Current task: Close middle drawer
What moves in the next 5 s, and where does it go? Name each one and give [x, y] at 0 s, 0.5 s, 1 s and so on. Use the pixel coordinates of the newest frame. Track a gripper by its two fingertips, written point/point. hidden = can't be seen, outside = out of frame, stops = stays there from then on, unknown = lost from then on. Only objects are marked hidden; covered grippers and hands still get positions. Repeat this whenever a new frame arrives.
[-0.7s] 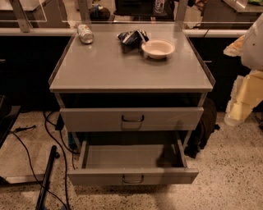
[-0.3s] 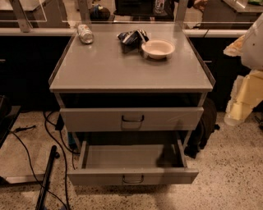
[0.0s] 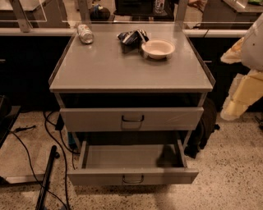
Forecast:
robot gripper: [222, 60]/[226, 117] [214, 89]/[215, 112] [200, 118]/[200, 122] [197, 118]/[197, 122] [195, 131]/[195, 135] [191, 152]/[191, 156] [183, 176]/[183, 180] [181, 182]/[182, 186] [179, 189]/[180, 193] [178, 194]/[179, 198] [177, 194]/[178, 198]

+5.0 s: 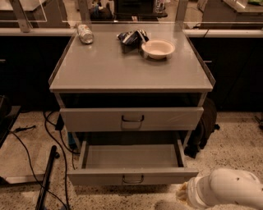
gray drawer with dark handle: [132, 160] [132, 160] [132, 160] [132, 160] [132, 160] [132, 158] [132, 153] [132, 148] [132, 144] [132, 142] [132, 142]
robot gripper: [177, 194]/[178, 198] [172, 189]/[173, 193] [168, 186]/[169, 190] [165, 181]/[165, 185] [163, 177]/[163, 181] [161, 172]/[161, 176] [159, 167]/[159, 171] [158, 158]/[158, 162] [156, 152]/[156, 156] [155, 148]/[155, 152] [155, 151]/[155, 155]

